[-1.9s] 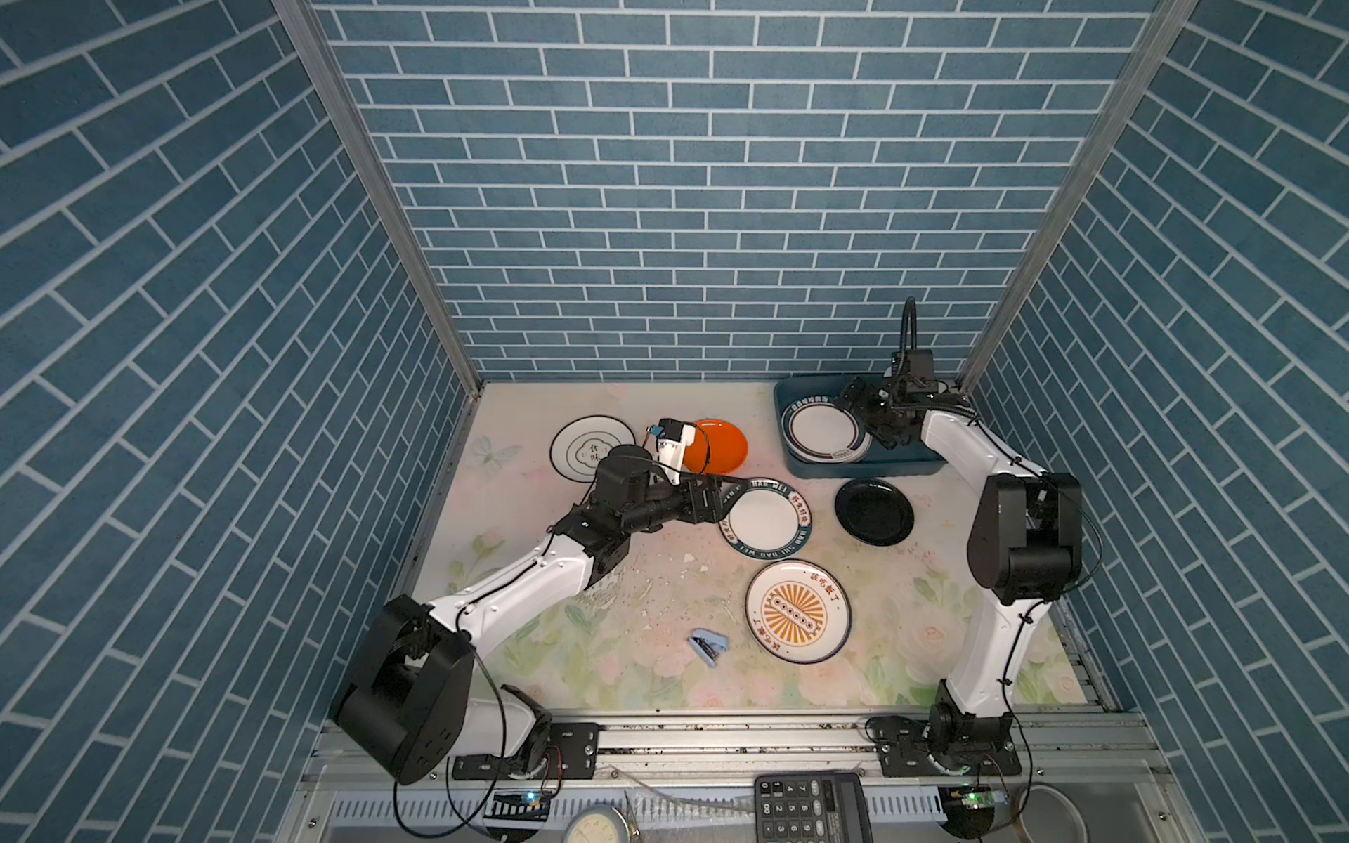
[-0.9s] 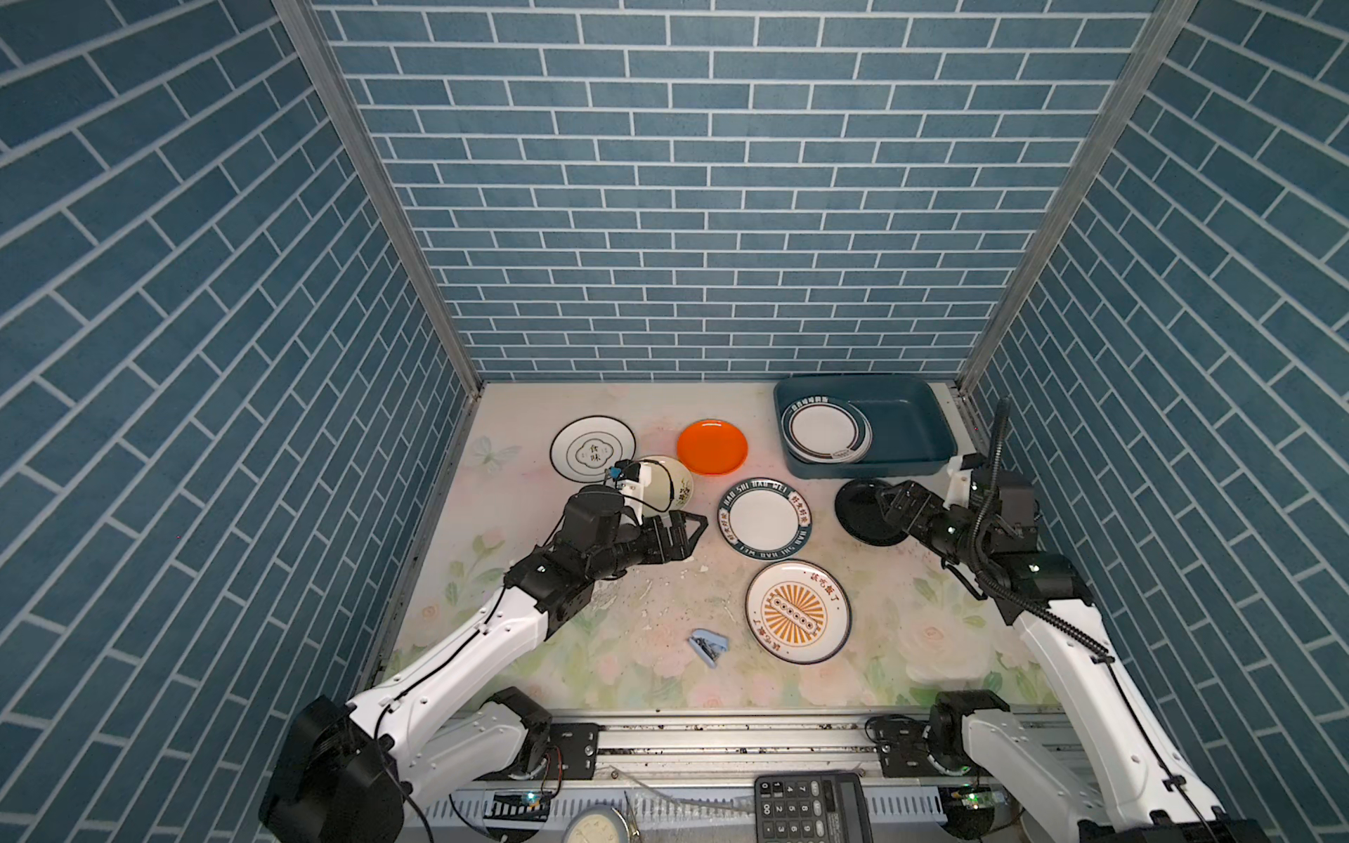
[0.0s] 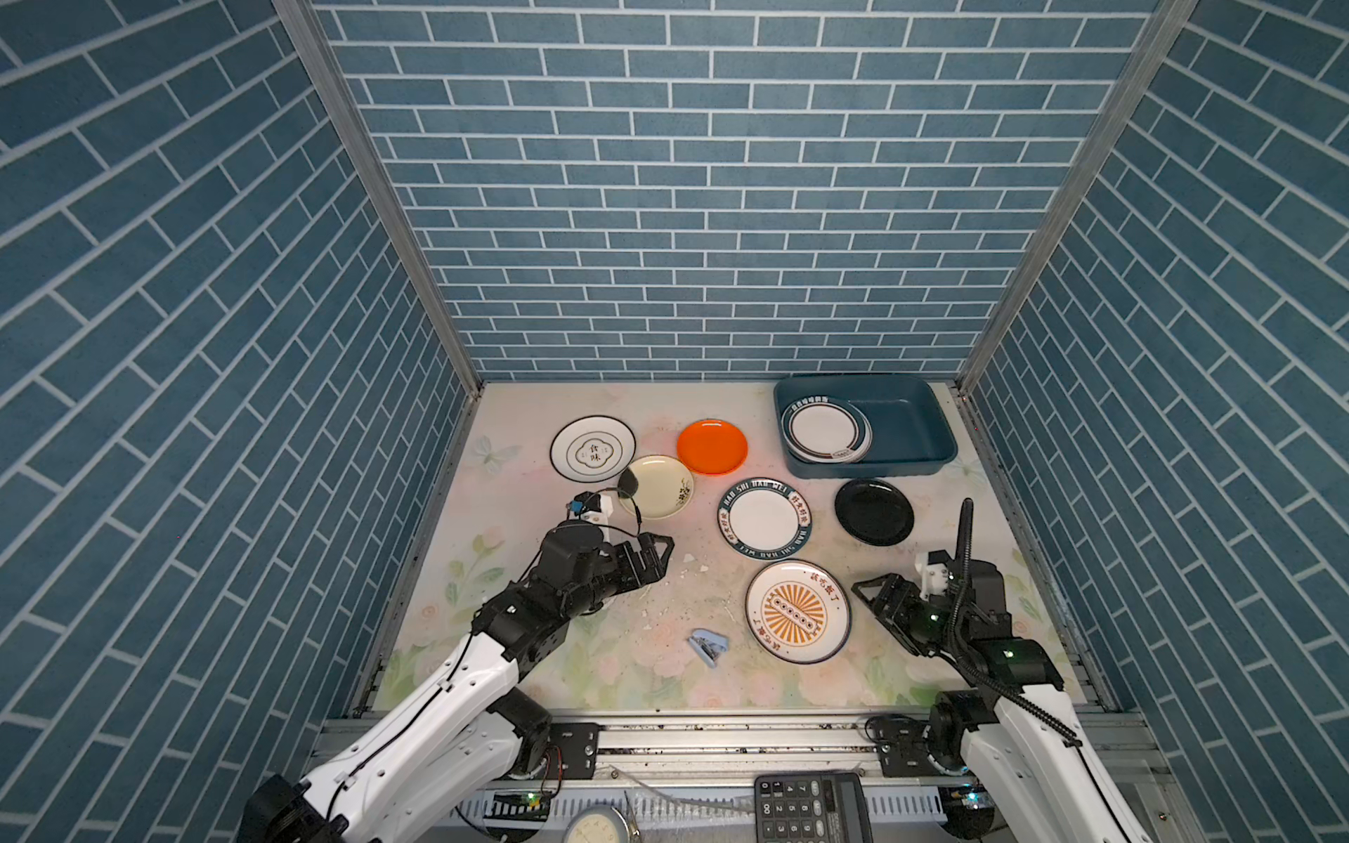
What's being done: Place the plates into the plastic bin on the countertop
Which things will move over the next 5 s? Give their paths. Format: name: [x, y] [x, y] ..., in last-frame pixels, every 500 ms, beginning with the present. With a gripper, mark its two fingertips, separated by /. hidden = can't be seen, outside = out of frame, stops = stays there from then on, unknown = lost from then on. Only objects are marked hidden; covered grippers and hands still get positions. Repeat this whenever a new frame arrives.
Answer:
plate with orange sunburst pattern: [799, 611] [799, 611] [799, 611] [799, 611] [799, 611] [799, 609] [797, 601] [805, 599] [812, 595] [820, 590] [828, 577]
robot's left gripper: [629, 556]/[672, 542] [638, 556]/[681, 541] [647, 552]/[688, 537] [648, 550]/[690, 536] [653, 551]/[694, 536] [657, 551]/[698, 535] [662, 548]/[703, 532] [662, 546]/[703, 531] [662, 544]/[702, 529] [661, 543]/[702, 529] [659, 520]/[703, 510]
robot's right gripper: [853, 588]/[876, 614] [850, 606]/[864, 622] [849, 616]/[863, 631] [843, 616]/[856, 629] [841, 613]/[850, 622] [842, 614]/[845, 617] [843, 610]/[845, 611] [851, 609]/[852, 610] [855, 609]/[857, 611] [861, 605]/[863, 607] [873, 586]/[875, 588]

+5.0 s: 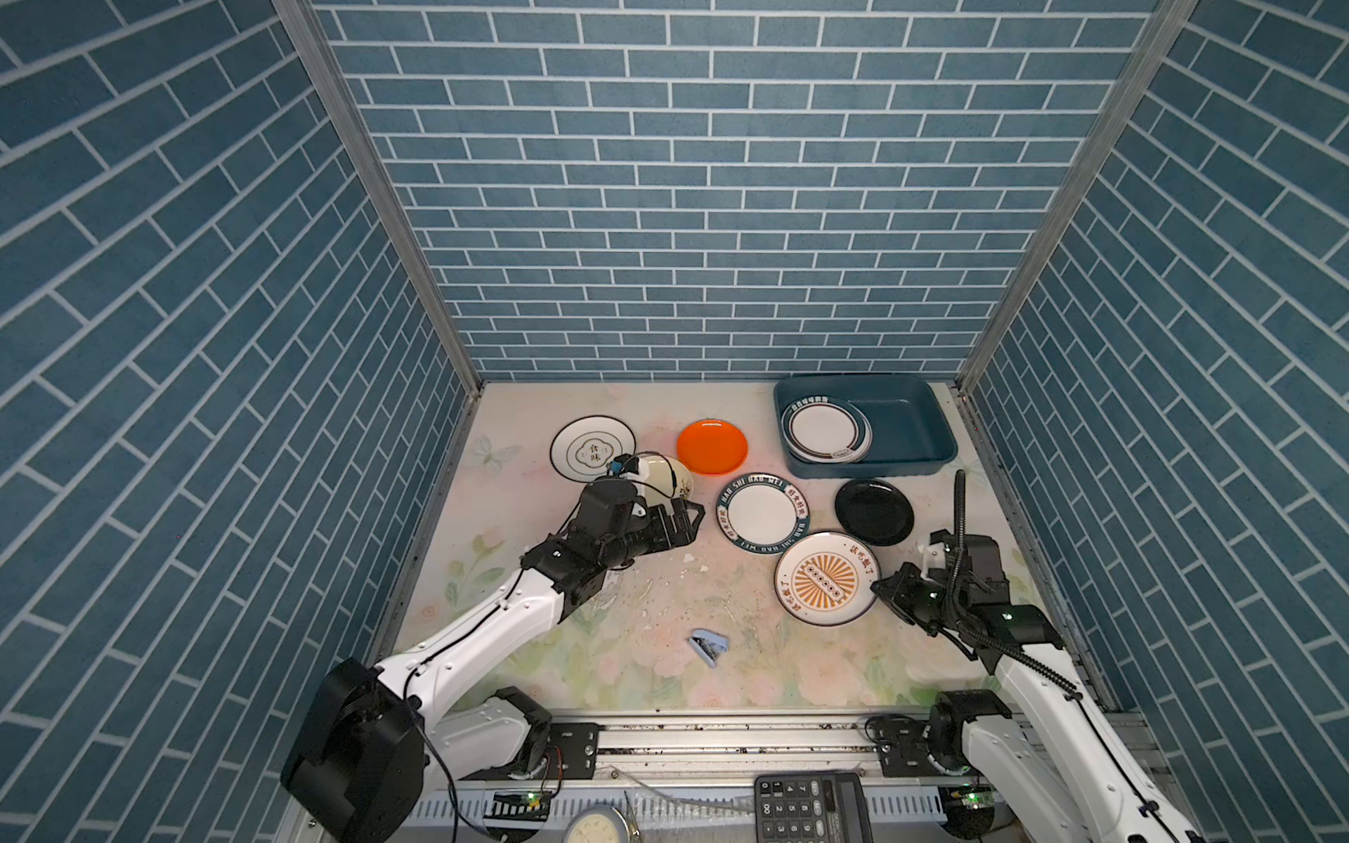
plate with orange sunburst pattern: [828, 577] [833, 550] [837, 499] [850, 455] [843, 433] [826, 428] stops
robot's left gripper: [659, 520]/[703, 510] [664, 515]/[709, 512] [671, 508]/[714, 510] [679, 509]/[720, 509] [675, 517]/[717, 517] [674, 503]/[718, 503] [669, 512]/[713, 506] [676, 528]/[716, 515] [688, 529]/[725, 516] [714, 532]/[736, 521] [725, 532]/[734, 528]
robot's right gripper: [873, 586]/[875, 588] [877, 557]/[879, 559] [883, 506]/[885, 508] [891, 457]/[893, 459] [880, 436]/[882, 437] [854, 411]/[875, 432] [876, 436]/[899, 456] [870, 518]/[901, 542] [870, 550]/[899, 578] stops

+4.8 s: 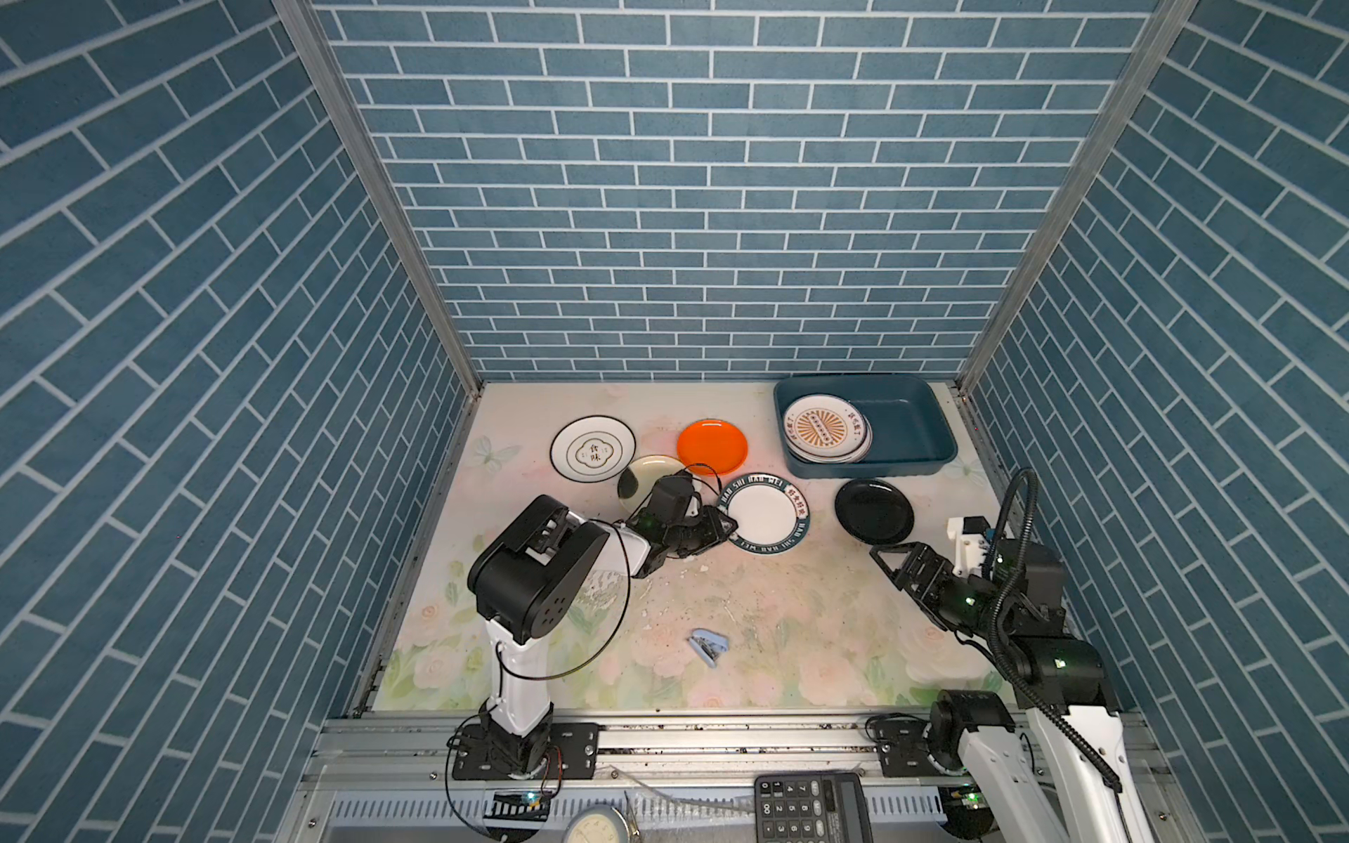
white plate with green lettered rim: [763, 512] [767, 513] [763, 516] [756, 511] [774, 509] [818, 527] [827, 527] [829, 529] [831, 521] [834, 468] [836, 444]
robot's left gripper: [724, 531]/[737, 525] [728, 530]/[731, 529] [724, 529]/[726, 528] [709, 515]/[711, 514] [728, 519]/[731, 518] [765, 531]/[767, 531] [776, 529]/[778, 529] [763, 528]/[789, 525] [726, 519]/[771, 517] [665, 510]/[718, 514] [628, 521]/[681, 525]
robot's right gripper: [873, 550]/[901, 580] [871, 553]/[899, 582] [869, 556]/[897, 585] [869, 552]/[898, 583] [874, 539]/[894, 566] [872, 535]/[884, 556] [873, 544]/[876, 550] [872, 548]/[873, 549] [873, 550]/[874, 551] [876, 487]/[877, 489] [893, 437]/[895, 439]

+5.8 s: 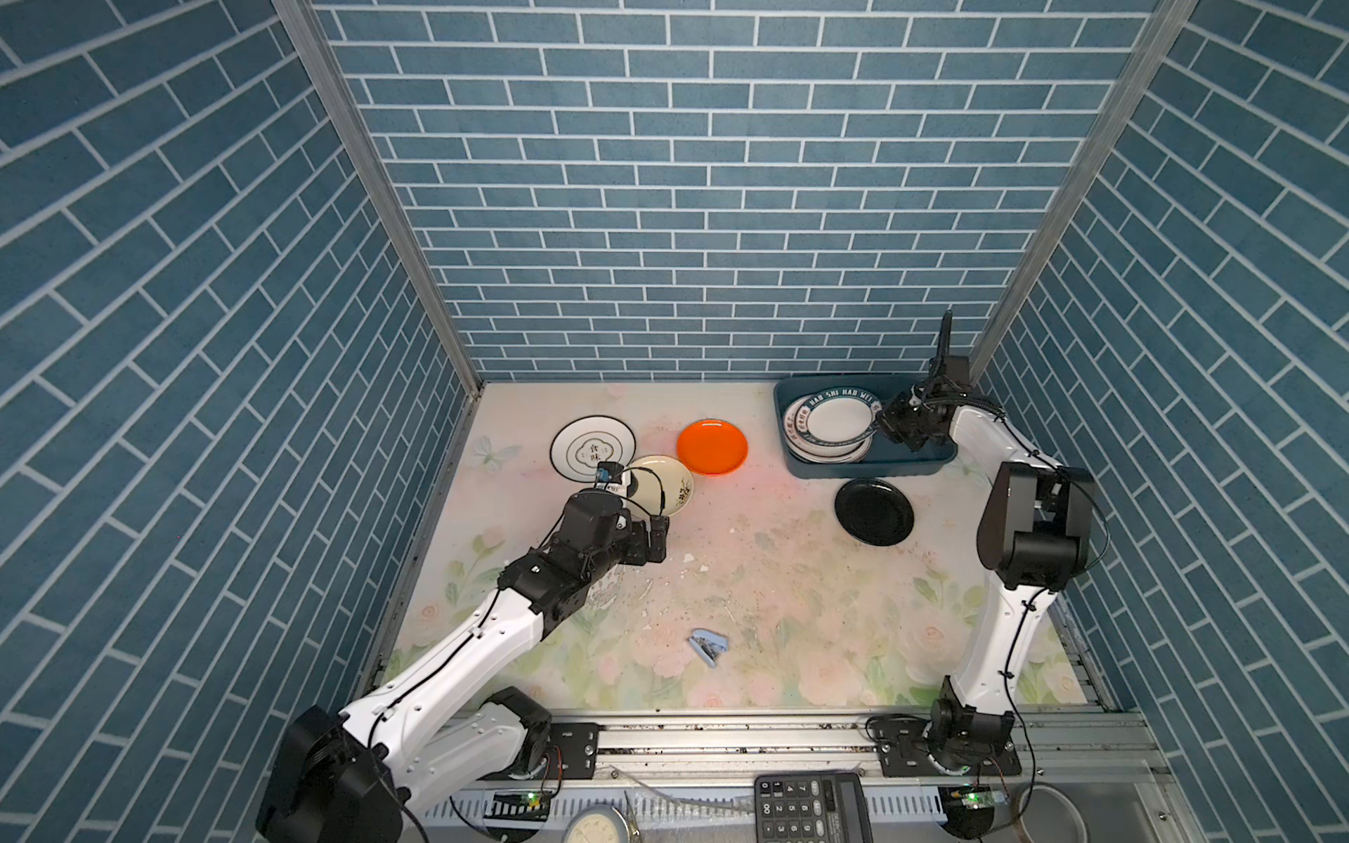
robot's left gripper: [615, 517]/[667, 521] [611, 515]/[663, 516] [614, 515]/[664, 508] [600, 490]/[648, 476] [567, 492]/[609, 465] [572, 486]/[603, 455] [577, 480]/[599, 454] [578, 484]/[594, 462] [572, 474]/[579, 462] [572, 459]/[574, 456] [571, 460]/[572, 457]
robot's right gripper: [871, 423]/[872, 424] [852, 398]/[875, 421] [859, 441]/[887, 468] [861, 486]/[891, 508] [852, 509]/[877, 529] [845, 503]/[860, 520] [838, 501]/[848, 512] [838, 501]/[847, 511] [839, 502]/[849, 514] stops

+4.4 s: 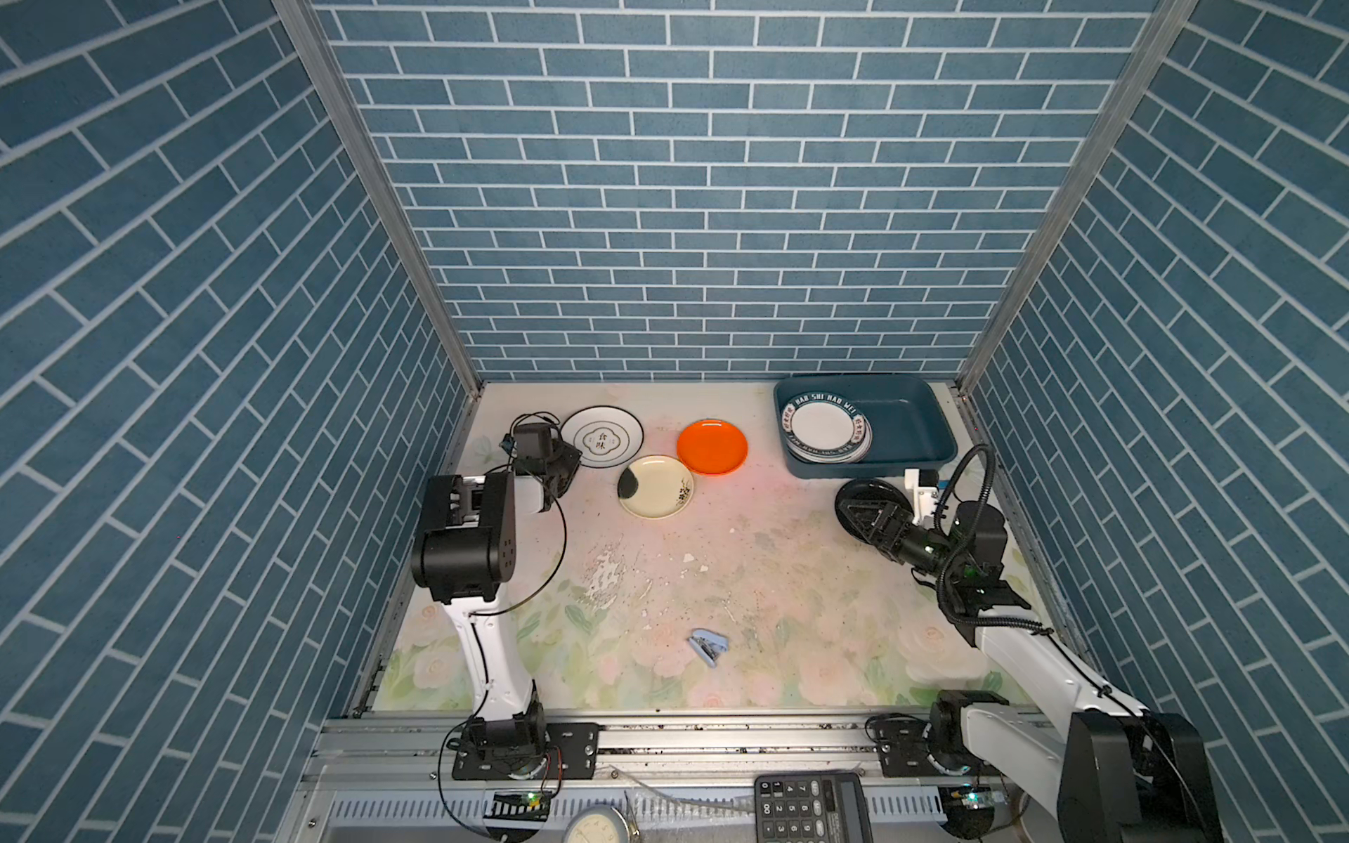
white plate with thin dark rim and emblem: [601, 436] [601, 442] [602, 453] [616, 462] [635, 481] [646, 516] [651, 532] [649, 535] [649, 530] [651, 525] [664, 537]
robot's left gripper: [572, 459]/[573, 456] [572, 456]/[573, 453] [574, 476]/[576, 473] [570, 481]/[572, 478] [595, 503]/[597, 501] [600, 534]/[602, 532] [606, 547]/[607, 545] [604, 551]/[606, 549] [600, 552]/[602, 550] [606, 541]/[608, 539] [594, 554]/[620, 528]
robot's right gripper: [842, 503]/[853, 516] [843, 505]/[856, 517] [840, 509]/[854, 524] [842, 507]/[857, 523] [807, 506]/[823, 521] [739, 509]/[752, 516] [703, 512]/[713, 517] [704, 515]/[714, 520] [702, 506]/[713, 511] [692, 516]/[697, 518] [704, 527]/[705, 527]

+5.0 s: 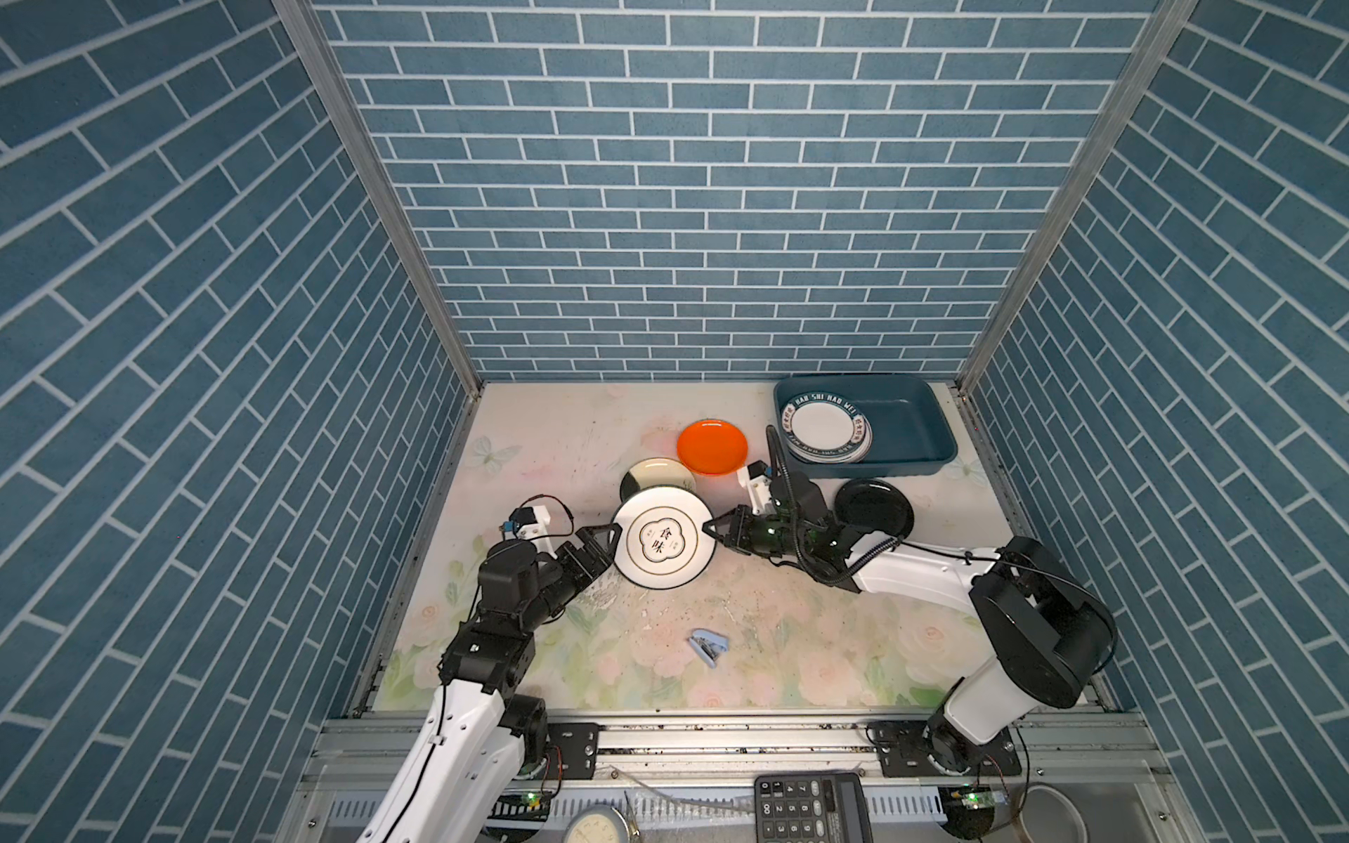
white plate with thin dark rim and emblem: [664, 537] [710, 506] [776, 472] [803, 435] [822, 411] stops
robot's left gripper: [594, 554]/[620, 528] [592, 553]/[622, 526] [596, 553]/[626, 528] [595, 546]/[628, 529] [601, 552]/[635, 540] [598, 555]/[634, 544] [607, 553]/[642, 533] [595, 538]/[633, 514] [594, 519]/[633, 496] [593, 517]/[625, 492] [620, 499]/[633, 485]
robot's right gripper: [704, 527]/[705, 527] [753, 504]/[754, 505] [830, 476]/[832, 478] [873, 405]/[875, 406] [851, 410]/[853, 412] [843, 402]/[872, 425] [863, 423]/[895, 446] [857, 476]/[892, 497] [846, 517]/[874, 536] stops

